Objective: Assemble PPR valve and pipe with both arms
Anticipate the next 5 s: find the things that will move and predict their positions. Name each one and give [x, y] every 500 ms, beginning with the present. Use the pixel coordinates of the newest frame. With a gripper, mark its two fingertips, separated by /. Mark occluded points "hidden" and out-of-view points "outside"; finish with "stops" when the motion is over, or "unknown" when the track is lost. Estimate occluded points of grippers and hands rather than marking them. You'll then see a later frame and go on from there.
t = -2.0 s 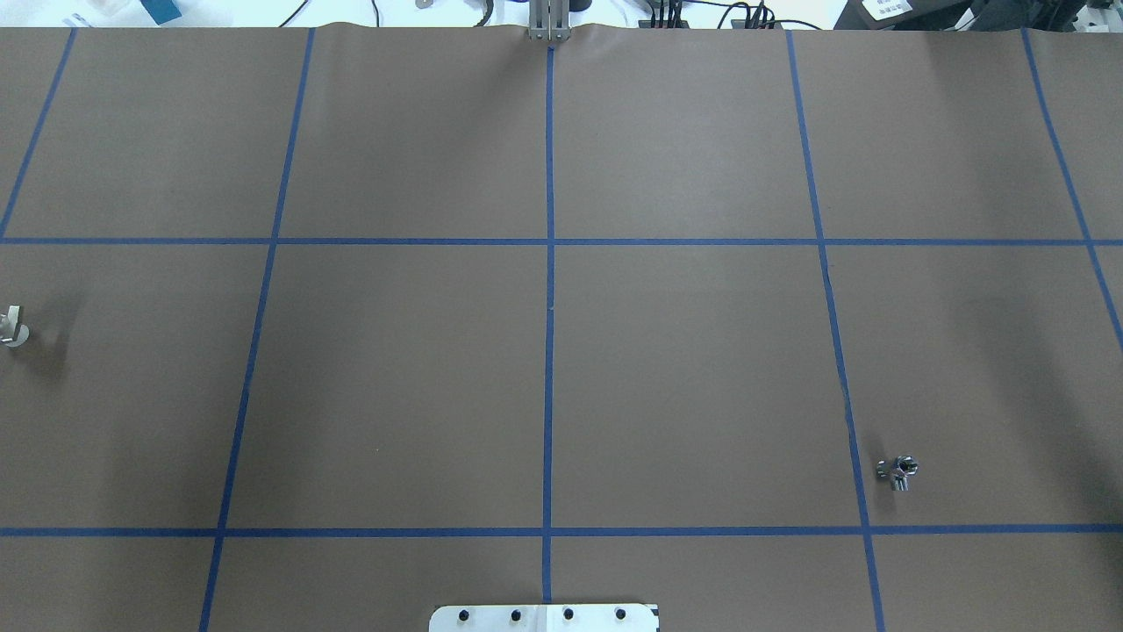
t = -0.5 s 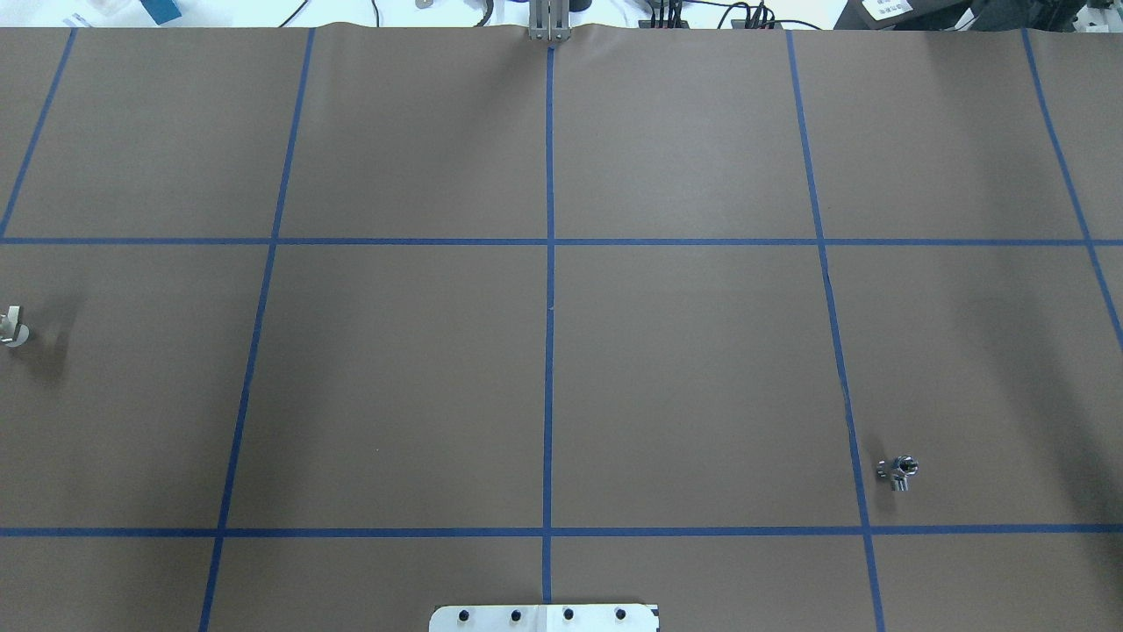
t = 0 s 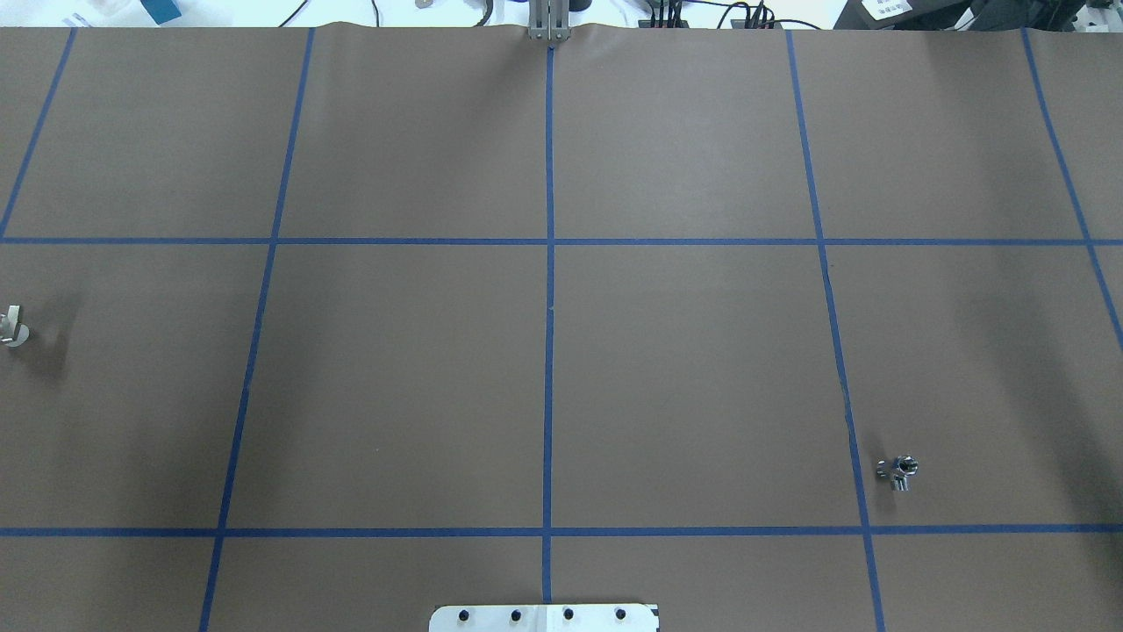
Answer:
white PPR valve: [11, 328] [11, 328] [11, 328] [11, 328] [11, 328] [12, 328] [122, 334] [255, 341] [387, 347] [513, 339] [538, 348]
robot's left gripper: outside outside outside outside outside outside outside [73, 291]/[101, 291] [369, 343]/[398, 339] [495, 335]/[524, 331] [524, 346]/[551, 343]

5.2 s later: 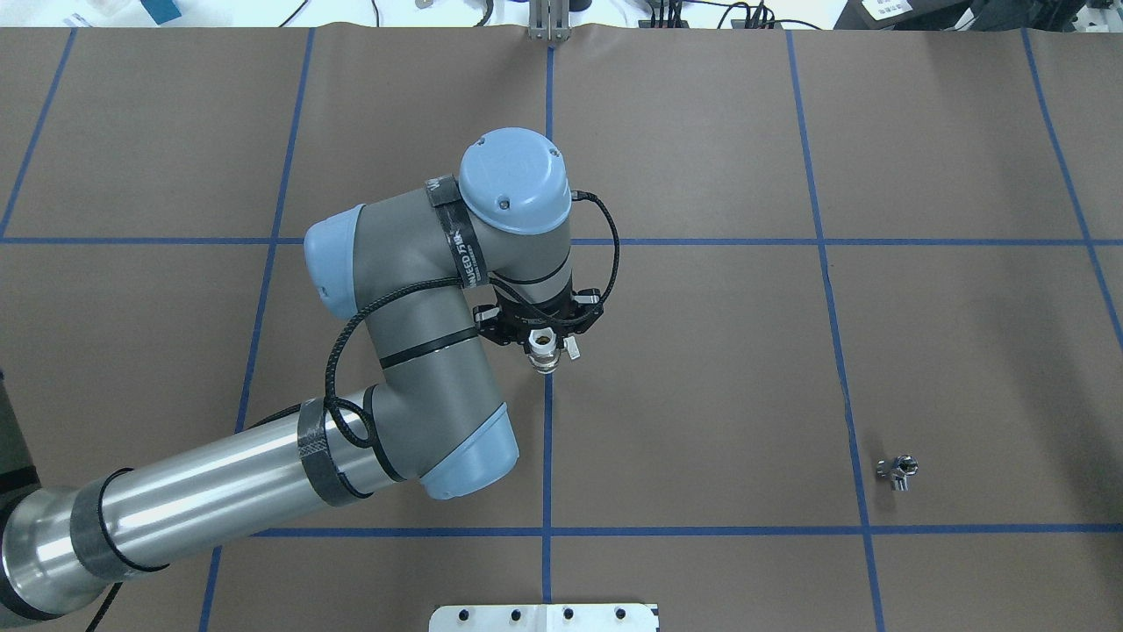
robot's left gripper: [532, 346]/[559, 342] [536, 351]/[563, 348] [537, 360]/[564, 356] [541, 363]/[568, 360] [539, 363]/[570, 359] [514, 363]/[585, 355] [453, 375]/[528, 369] [440, 369]/[515, 362] [434, 368]/[509, 361] stops
robot's right gripper: outside outside outside outside outside outside [1003, 325]/[1063, 325] [908, 402]/[973, 409] [877, 436]/[942, 446] [879, 453]/[941, 463] [882, 467]/[937, 476]

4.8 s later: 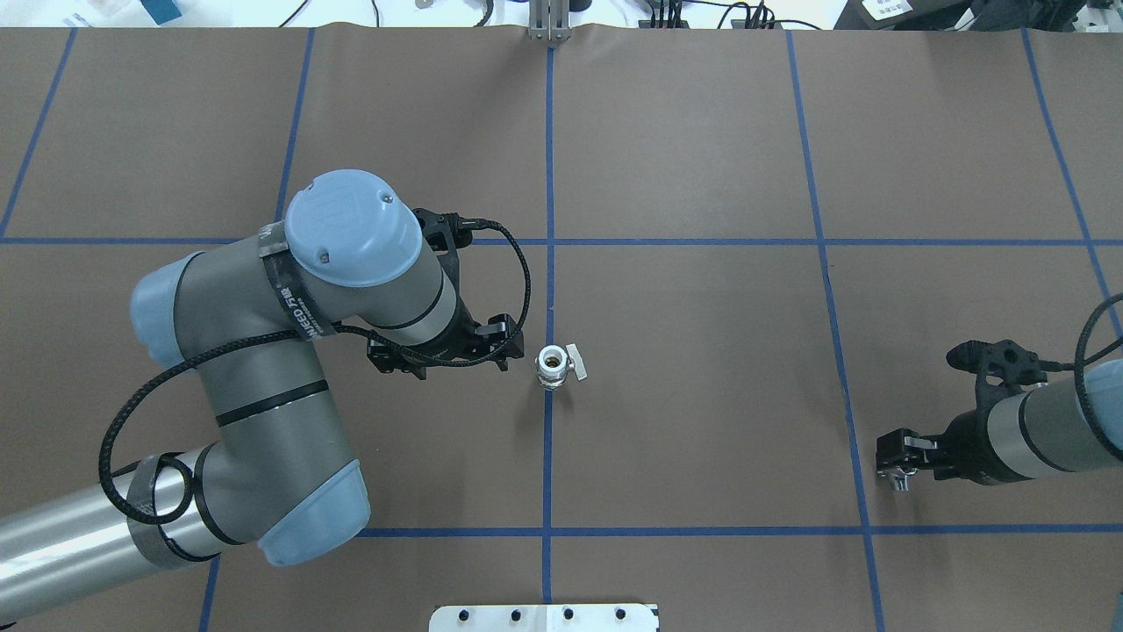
chrome pipe fitting: [898, 470] [899, 471] [900, 473] [896, 458] [787, 390] [697, 359] [609, 332] [558, 340] [555, 349] stops
robot's left gripper: [429, 370]/[503, 363] [427, 372]/[501, 365] [426, 373]/[500, 366] [420, 373]/[494, 366] [370, 374]/[444, 372] [271, 360]/[340, 370] [202, 357]/[267, 371] stops
robot's right gripper: [880, 462]/[937, 472] [884, 470]/[933, 478] [896, 473]/[916, 476] [891, 454]/[910, 458] [798, 391]/[818, 397] [678, 341]/[698, 351] [589, 313]/[605, 328] [550, 329]/[565, 345] [551, 338]/[566, 354] [550, 343]/[565, 359] [548, 350]/[562, 366]

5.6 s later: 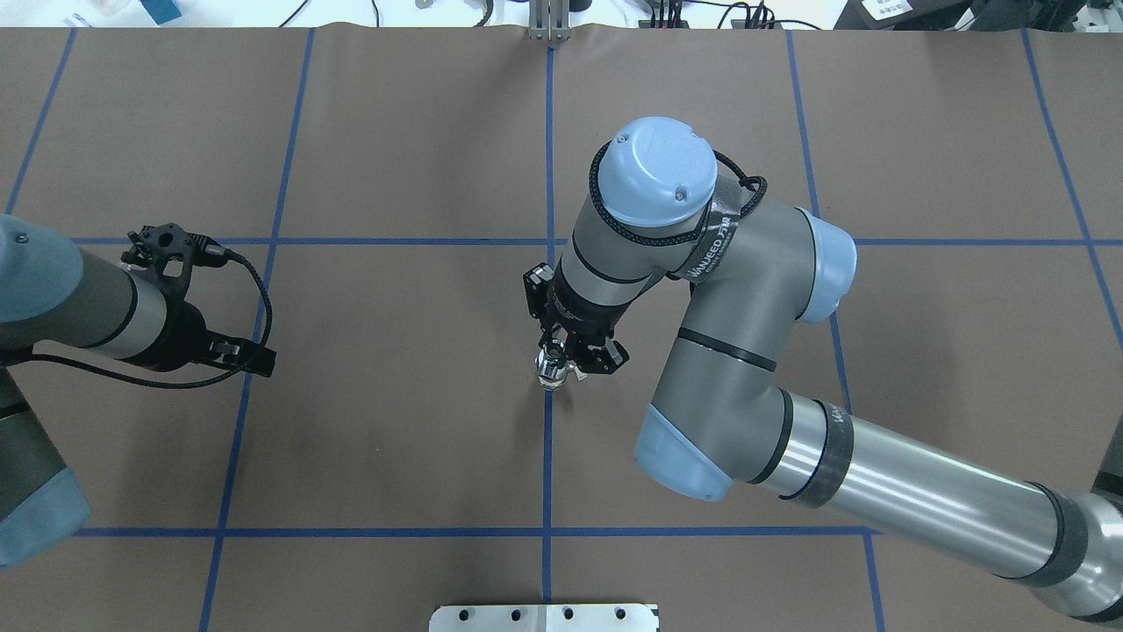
robot's right gripper: [547, 350]/[561, 366] [547, 349]/[562, 366] [545, 349]/[560, 365] [545, 347]/[559, 364] [544, 347]/[559, 363] [549, 349]/[564, 365] [550, 349]/[564, 365] [549, 349]/[563, 364] [546, 346]/[560, 362] [542, 340]/[566, 367] [530, 323]/[580, 378]

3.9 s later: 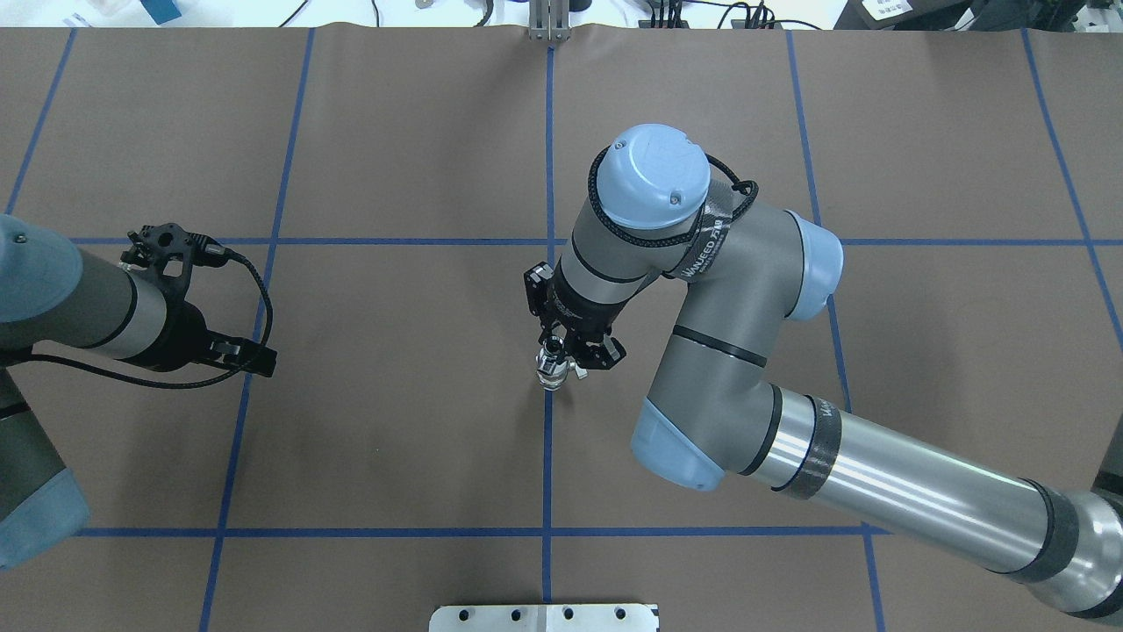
robot's left gripper: [207, 355]/[272, 368] [207, 355]/[272, 368] [206, 354]/[271, 368] [189, 349]/[255, 361] [96, 317]/[161, 334] outside/[18, 304] outside outside outside outside outside
robot's right gripper: [546, 346]/[560, 362] [544, 343]/[564, 365] [531, 323]/[580, 378] [569, 315]/[624, 371] [689, 280]/[751, 327] [861, 276]/[933, 298] [1073, 282]/outside outside outside outside outside

